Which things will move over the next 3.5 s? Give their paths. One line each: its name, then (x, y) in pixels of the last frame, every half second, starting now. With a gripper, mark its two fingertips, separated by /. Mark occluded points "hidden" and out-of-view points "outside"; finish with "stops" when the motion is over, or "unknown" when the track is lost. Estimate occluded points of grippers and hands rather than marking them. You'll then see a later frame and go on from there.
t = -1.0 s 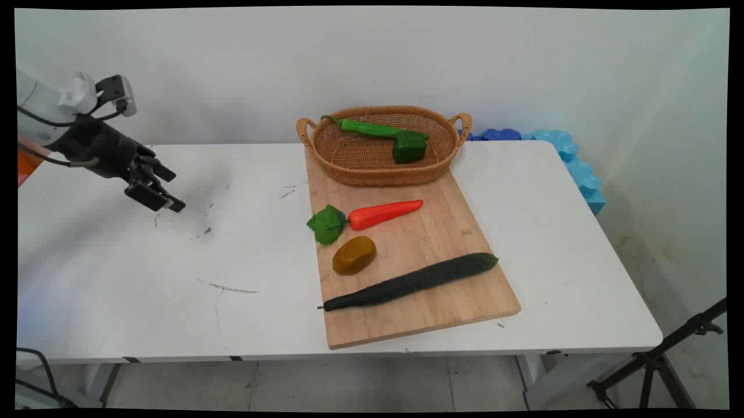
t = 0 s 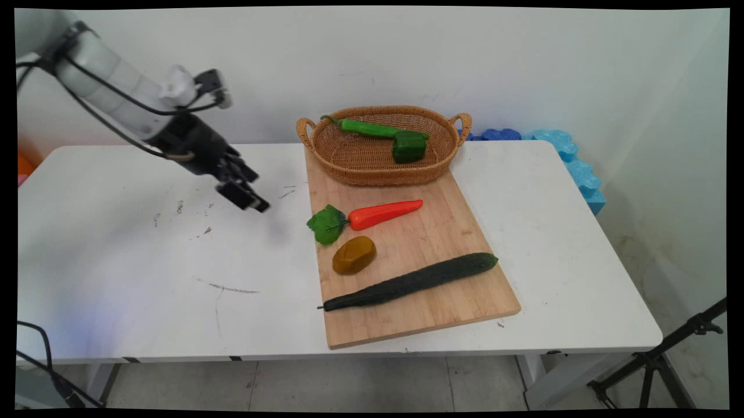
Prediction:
brown potato: (355, 255) (355, 255) (355, 255) (355, 255) (358, 251) (361, 240) (366, 210) (367, 170)
black robot gripper: (266, 209)/(256, 178) (321, 231)/(308, 201) (353, 254)/(340, 222) (365, 268)/(351, 236) (368, 263)/(357, 237) (370, 251)/(360, 227) (374, 221)/(364, 198) (375, 181)/(365, 158)

